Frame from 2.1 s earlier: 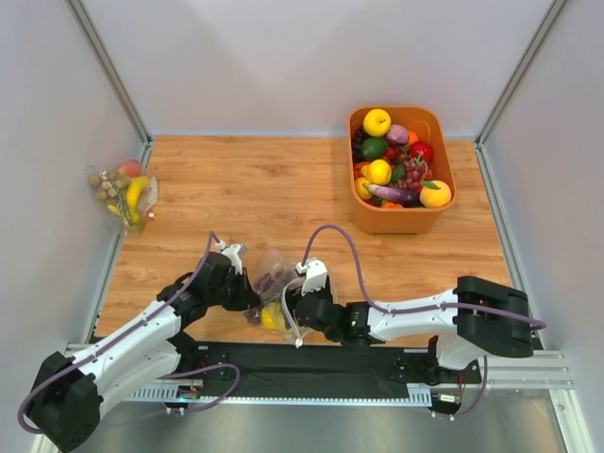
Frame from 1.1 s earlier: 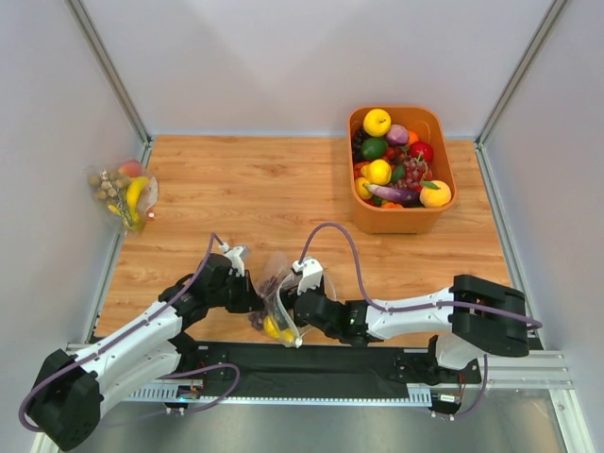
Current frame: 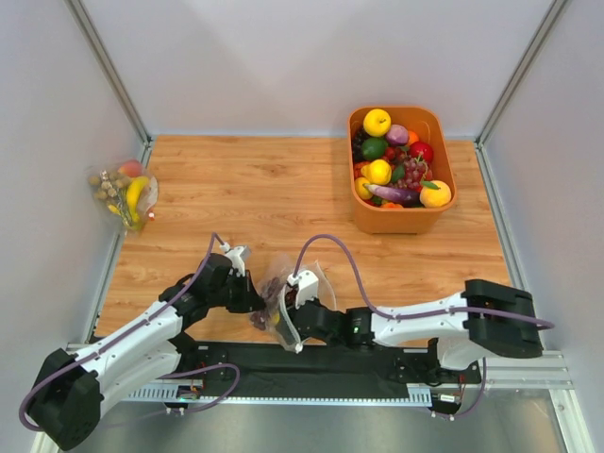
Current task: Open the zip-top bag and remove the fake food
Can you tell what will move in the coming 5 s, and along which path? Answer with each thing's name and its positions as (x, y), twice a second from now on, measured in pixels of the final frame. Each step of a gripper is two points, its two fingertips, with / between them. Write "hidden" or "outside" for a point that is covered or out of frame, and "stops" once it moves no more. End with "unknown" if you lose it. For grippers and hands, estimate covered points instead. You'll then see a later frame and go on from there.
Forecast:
yellow fake fruit: (283, 318) (324, 301) (369, 262) (409, 170) (404, 174) (404, 194) (403, 199) stops
robot's right gripper: (278, 325)/(294, 316) (316, 307)/(332, 300) (359, 272)/(378, 269) (402, 162)/(423, 166) (395, 165)/(414, 168) (394, 171)/(424, 176) (390, 181)/(420, 185) (338, 254)/(362, 248) (317, 291)/(335, 281) (300, 309)/(317, 299) (281, 307)/(304, 293)

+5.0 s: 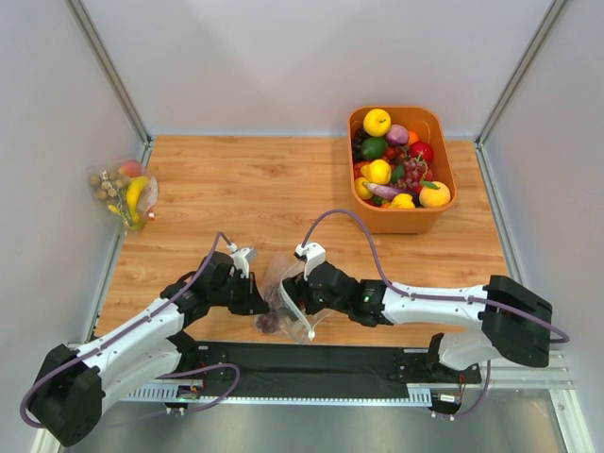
clear dotted zip-top bag: (293, 300) (291, 297) (294, 295) (295, 297) (299, 303) (301, 309) (302, 312) (305, 306) (312, 305) (310, 300) (311, 304)
dark red fake grape bunch: (279, 306) (280, 306) (279, 303) (280, 304) (285, 308) (286, 311) (291, 312) (314, 308) (336, 295) (339, 284) (371, 257)
robot's left gripper: (268, 309)/(268, 309) (270, 309)/(270, 309) (272, 310)/(272, 310) (268, 309)/(270, 309) (258, 298)/(275, 300) (273, 298)/(276, 298) (270, 297)/(270, 297) (268, 297)/(268, 297) (268, 299)/(268, 299) stops
robot's right gripper: (281, 306)/(304, 292) (280, 302)/(304, 289) (279, 293)/(287, 288) (291, 299)/(294, 296) (300, 310)/(303, 307) (301, 313)/(303, 311) (311, 313)/(314, 312) (331, 307)/(333, 306) (339, 299)/(341, 299) (341, 283)/(343, 282) (365, 263)/(367, 262)

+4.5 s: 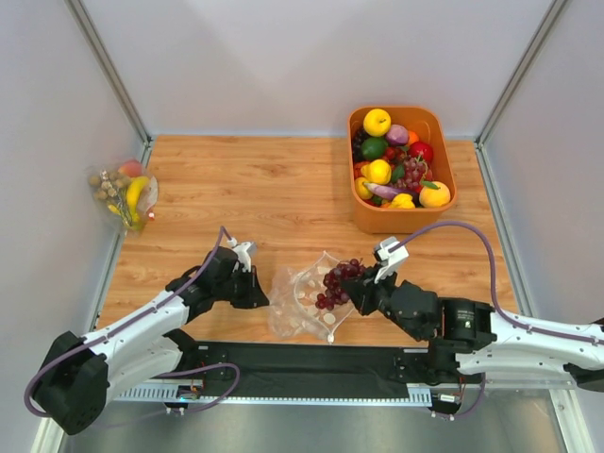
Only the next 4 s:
clear dotted zip-top bag: (310, 299) (311, 305) (312, 311) (307, 309) (296, 295) (288, 278) (283, 274) stops
dark red fake grape bunch: (340, 283) (374, 254) (408, 225) (404, 184) (402, 150) (397, 148) (398, 149) (403, 149) (407, 149)
robot's left gripper: (268, 301)/(268, 301) (269, 303)/(269, 303) (271, 293)/(271, 293) (268, 287)/(268, 287) (264, 271)/(264, 271) (256, 250)/(256, 250) (238, 245)/(260, 246) (220, 231)/(246, 234) (199, 224)/(229, 226)
robot's right gripper: (342, 281)/(343, 280) (369, 260)/(370, 260) (425, 216)/(427, 216) (411, 166)/(412, 166) (421, 121)/(423, 121) (406, 135)/(407, 135) (396, 142)/(424, 143) (403, 152)/(439, 156) (393, 210)/(426, 211)

